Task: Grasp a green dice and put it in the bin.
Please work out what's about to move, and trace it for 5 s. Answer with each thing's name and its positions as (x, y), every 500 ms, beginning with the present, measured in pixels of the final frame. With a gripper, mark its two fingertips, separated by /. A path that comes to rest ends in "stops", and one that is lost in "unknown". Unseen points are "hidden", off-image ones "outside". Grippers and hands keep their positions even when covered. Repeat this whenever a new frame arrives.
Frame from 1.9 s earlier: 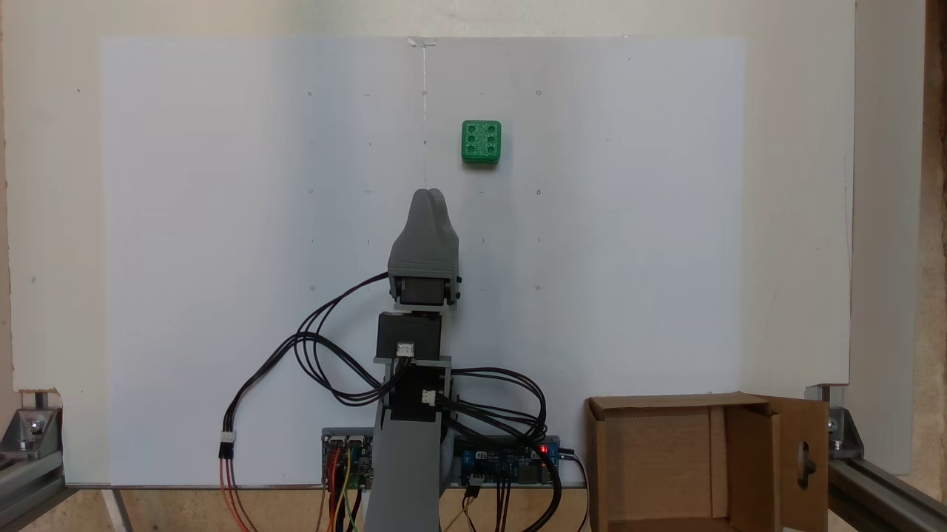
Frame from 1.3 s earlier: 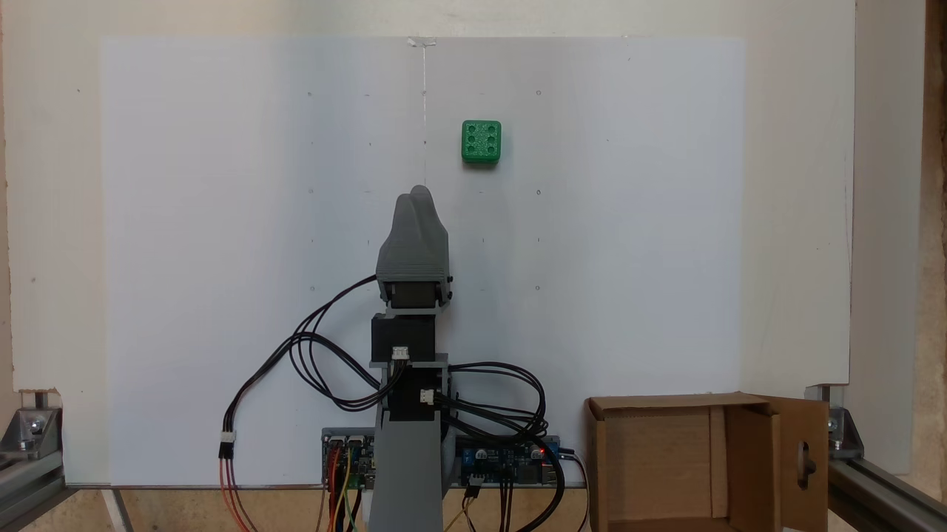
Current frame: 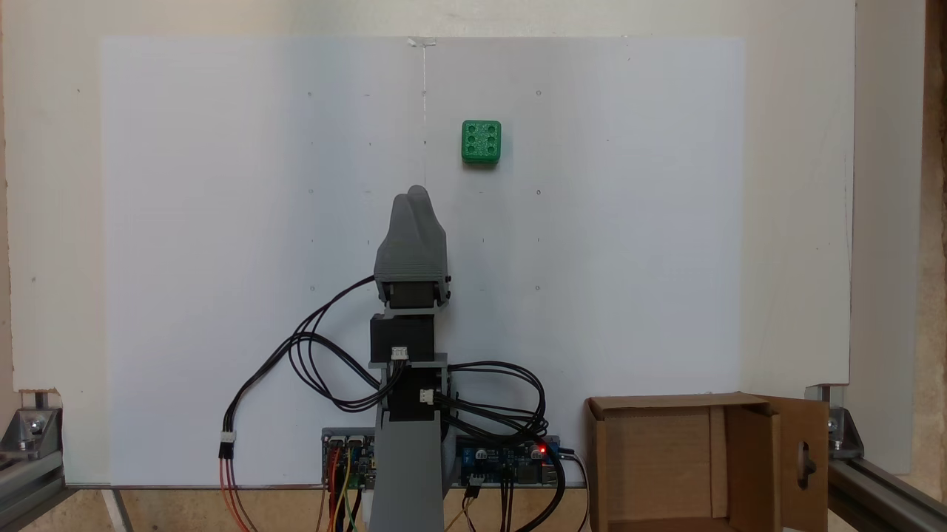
gripper: (402, 206)/(411, 200) (430, 148)/(435, 171) (436, 143)/(432, 191) (458, 153)/(444, 218) (476, 110)/(468, 178) (477, 98)/(472, 166) (484, 71)/(478, 138) (486, 73)/(481, 139) (490, 77)/(484, 138) (492, 88)/(485, 147) (491, 89)/(485, 146)

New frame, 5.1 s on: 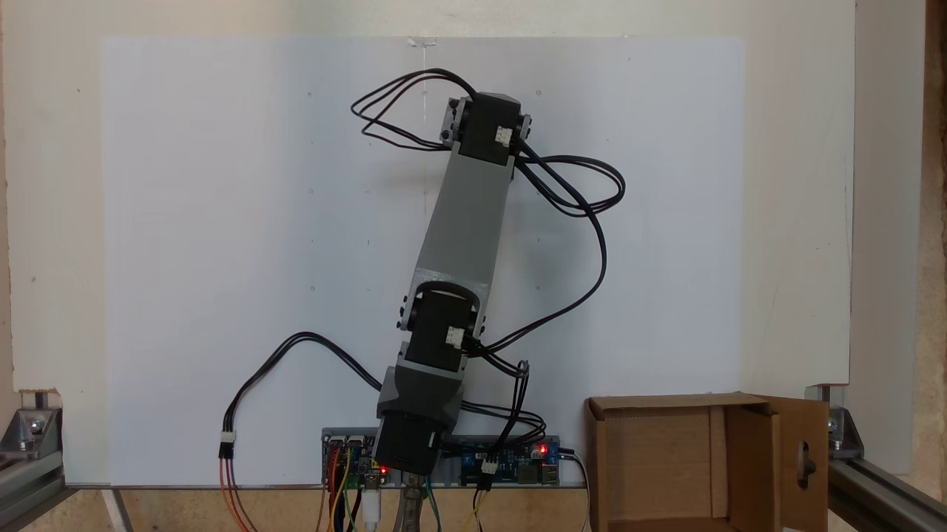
gripper: (491, 90)/(485, 147) (487, 96)/(482, 151) (488, 89)/(483, 141) (488, 108)/(485, 140) (489, 115)/(486, 143) (479, 107)/(476, 141) (493, 118)/(488, 153) (670, 238)/(643, 260) (740, 449)/(706, 453) (718, 472)/(685, 475) (757, 480)/(696, 483)

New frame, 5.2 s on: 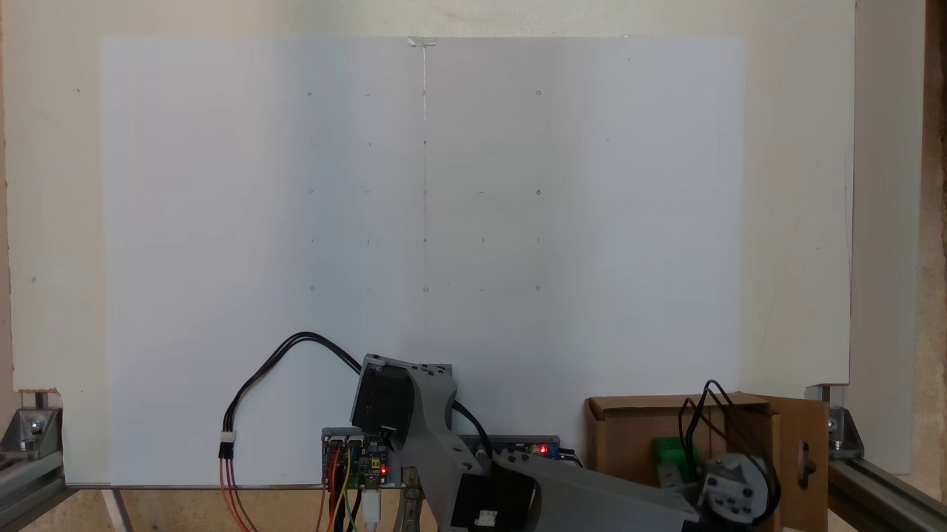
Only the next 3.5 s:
gripper: (783, 471)/(716, 476) (847, 209)/(769, 232) (414, 49)/(418, 109) (357, 115)/(371, 151) (393, 121)/(401, 137) (399, 153)/(406, 154) (419, 187)/(423, 181) (420, 207)/(424, 198)

